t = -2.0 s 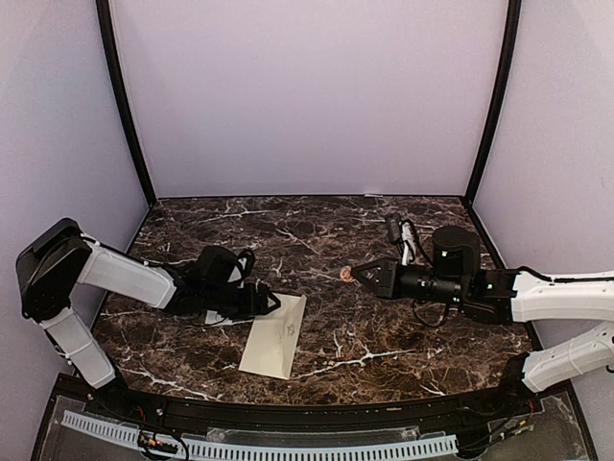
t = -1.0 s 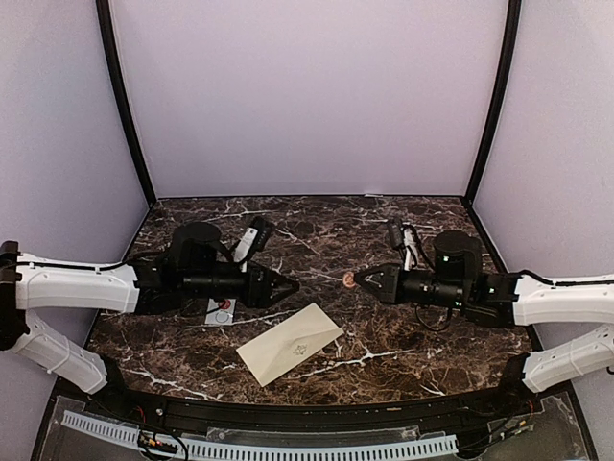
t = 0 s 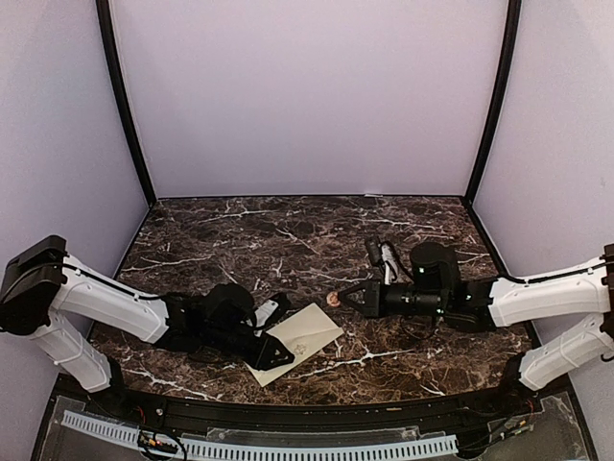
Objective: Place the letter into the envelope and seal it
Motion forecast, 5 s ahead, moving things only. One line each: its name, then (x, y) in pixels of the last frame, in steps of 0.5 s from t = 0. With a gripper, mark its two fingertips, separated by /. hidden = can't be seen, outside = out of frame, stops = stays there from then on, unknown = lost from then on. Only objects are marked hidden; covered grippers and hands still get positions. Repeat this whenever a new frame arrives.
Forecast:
round copper seal sticker: (333, 299) (315, 321) (295, 329) (288, 338) stops
robot's left gripper: (286, 355)/(293, 359) (283, 358)/(289, 361) (283, 358)/(287, 360) (283, 358)/(286, 360) (283, 358)/(286, 359) (283, 358)/(286, 360) (283, 353)/(289, 356) (286, 333)/(290, 335) (295, 332)/(296, 333) (295, 334)/(295, 335) (290, 338)/(291, 338)
robot's right gripper: (339, 296)/(339, 296) (319, 318)/(319, 318) (297, 327)/(297, 327) (291, 336)/(291, 336) stops

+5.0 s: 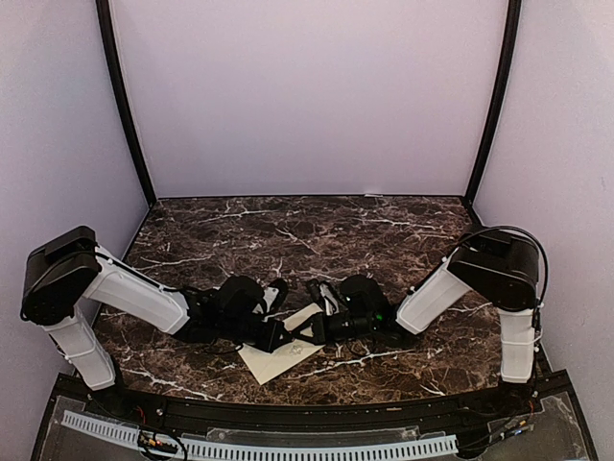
robot's left gripper: (290, 338)/(291, 338) (289, 338)/(290, 339) (288, 338)/(290, 338) (287, 312)/(291, 313) (273, 327)/(284, 331) (274, 345)/(284, 350) (279, 347)/(282, 348) (279, 347)/(281, 348) (279, 347)/(281, 348) (277, 345)/(282, 347) (284, 330)/(286, 331)
robot's right gripper: (293, 334)/(293, 334) (294, 334)/(294, 334) (294, 315)/(297, 315) (293, 317)/(296, 317) (299, 310)/(303, 310) (299, 324)/(300, 324) (296, 335)/(296, 335) (287, 334)/(287, 334) stops

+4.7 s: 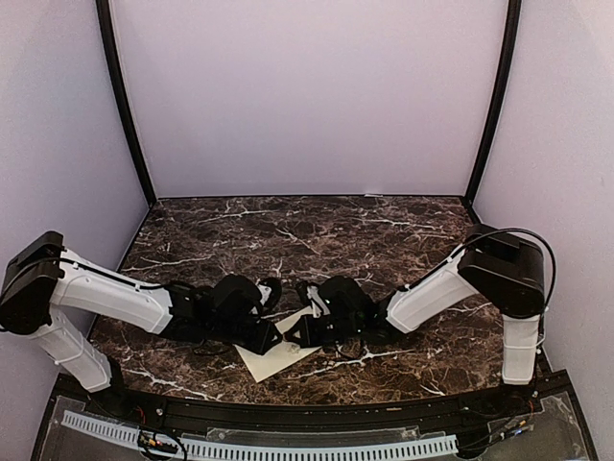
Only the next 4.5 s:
robot's left gripper: (274, 336)/(281, 338) (286, 334)/(286, 334) (286, 331)/(287, 331) (287, 330)/(287, 330) (287, 330)/(287, 330) (286, 305)/(297, 307) (240, 255)/(268, 255) (150, 252)/(174, 240) (124, 253)/(152, 244) (124, 247)/(153, 240)
robot's right gripper: (288, 335)/(288, 335) (289, 335)/(289, 335) (290, 334)/(290, 334) (295, 333)/(295, 333) (304, 332)/(304, 332) (303, 307)/(310, 307) (329, 275)/(360, 273) (418, 248)/(445, 256) (471, 236)/(500, 244) (479, 239)/(510, 245)

